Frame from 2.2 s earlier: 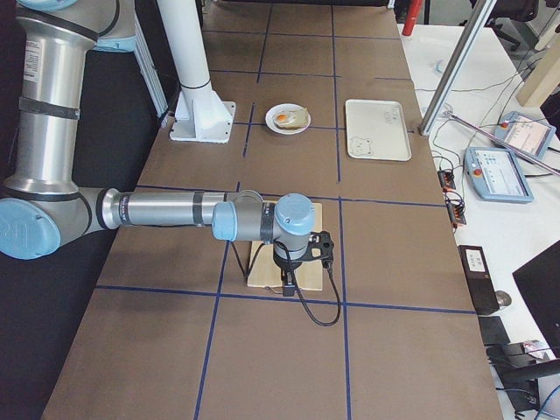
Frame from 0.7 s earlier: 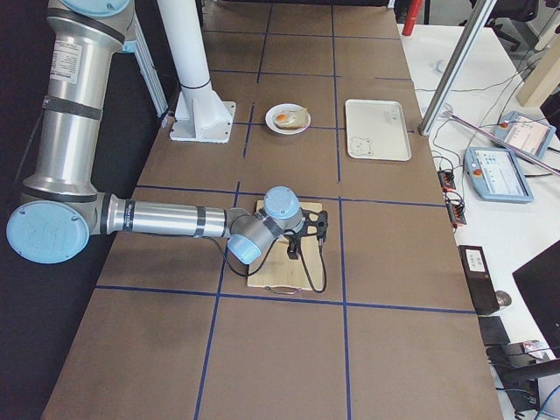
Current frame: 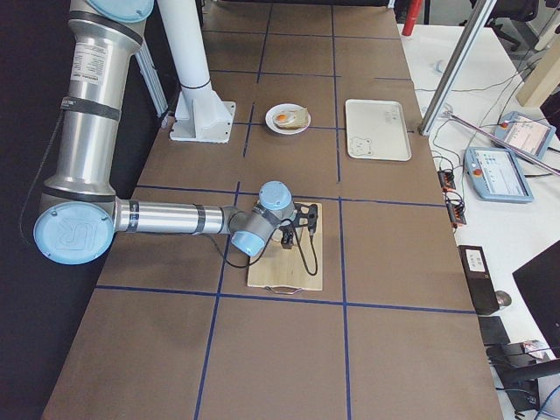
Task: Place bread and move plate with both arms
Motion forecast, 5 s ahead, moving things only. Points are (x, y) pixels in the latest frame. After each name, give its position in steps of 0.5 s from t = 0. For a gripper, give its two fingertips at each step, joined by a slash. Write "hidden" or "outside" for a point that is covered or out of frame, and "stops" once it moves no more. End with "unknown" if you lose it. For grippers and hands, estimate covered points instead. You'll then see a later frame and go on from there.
plain bread slice: (287, 237) (287, 237) (287, 237) (287, 237) (287, 235) (287, 233) (290, 215) (296, 175) (303, 135) (305, 108) (299, 111)
robot's right gripper: (294, 222)/(292, 245) (290, 227)/(287, 248) (288, 231)/(285, 250) (286, 232)/(284, 249) (285, 237)/(285, 243) (285, 235)/(285, 236) (288, 208)/(287, 209) (310, 159)/(310, 160) (310, 120)/(310, 121) (305, 112)/(305, 113) (297, 115)/(297, 116)

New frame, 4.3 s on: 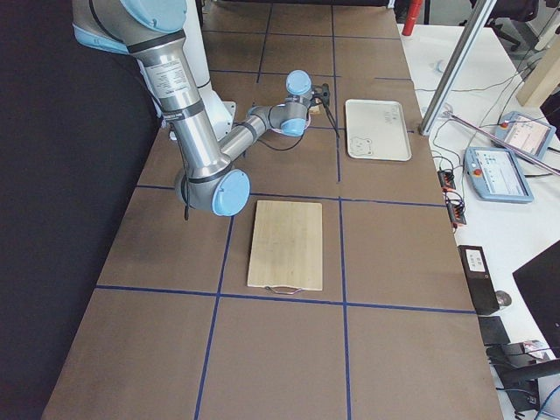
plain bread slice: (307, 108) (301, 110) (295, 112) stops
robot's left gripper: outside/(302, 3) outside/(302, 3) outside/(302, 3) outside/(302, 3) outside/(304, 2) outside/(315, 1) outside/(319, 1) (320, 10)/(315, 10) (313, 40)/(312, 41) (304, 74)/(306, 74) (289, 98)/(291, 97)
robot's right gripper: (306, 112)/(307, 113) (299, 113)/(299, 114) (296, 118)/(296, 119) (295, 120)/(295, 122) (302, 121)/(302, 136) (318, 140)/(319, 158) (316, 185)/(324, 207) (285, 246)/(293, 273) (276, 257)/(281, 286) stops

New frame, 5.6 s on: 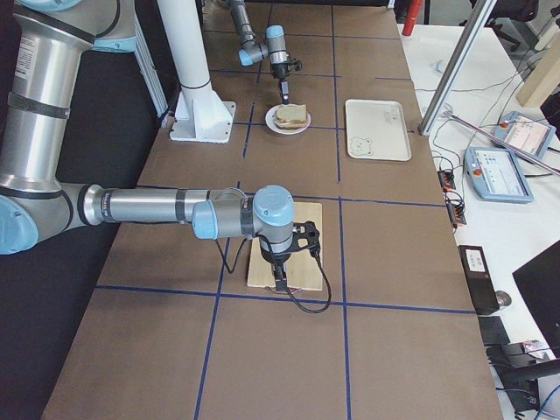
plain bread slice: (291, 114) (291, 114) (297, 110) (307, 104) (317, 97) (337, 102) (359, 108) (382, 115) (387, 117) stops
white round plate: (288, 119) (288, 119) (293, 115) (302, 109) (311, 104) (332, 108) (355, 115) (378, 122) (384, 123) stops
bread slice with fried egg: (291, 119) (291, 119) (296, 115) (306, 109) (315, 104) (335, 108) (357, 114) (380, 121) (385, 123) stops
robot's left gripper: (287, 107)/(288, 107) (288, 112)/(289, 112) (289, 112)/(289, 112) (291, 108)/(291, 107) (307, 98)/(307, 98) (338, 93)/(338, 93) (368, 107)/(369, 106) (373, 115)/(374, 115) (360, 112)/(370, 107) (344, 83)/(354, 78) (346, 48)/(351, 47)

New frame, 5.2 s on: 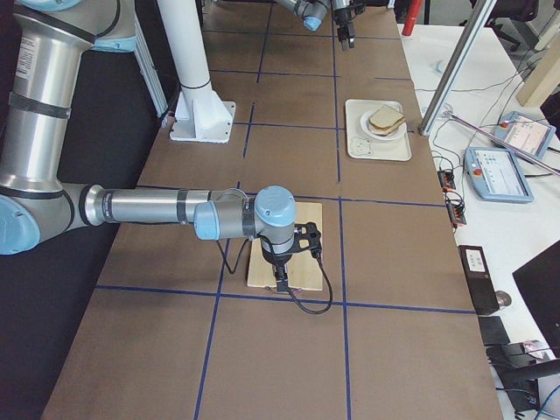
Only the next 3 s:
robot's left gripper: (345, 41)/(348, 41) (345, 19)/(342, 24) (339, 1)/(336, 8) outside outside stops

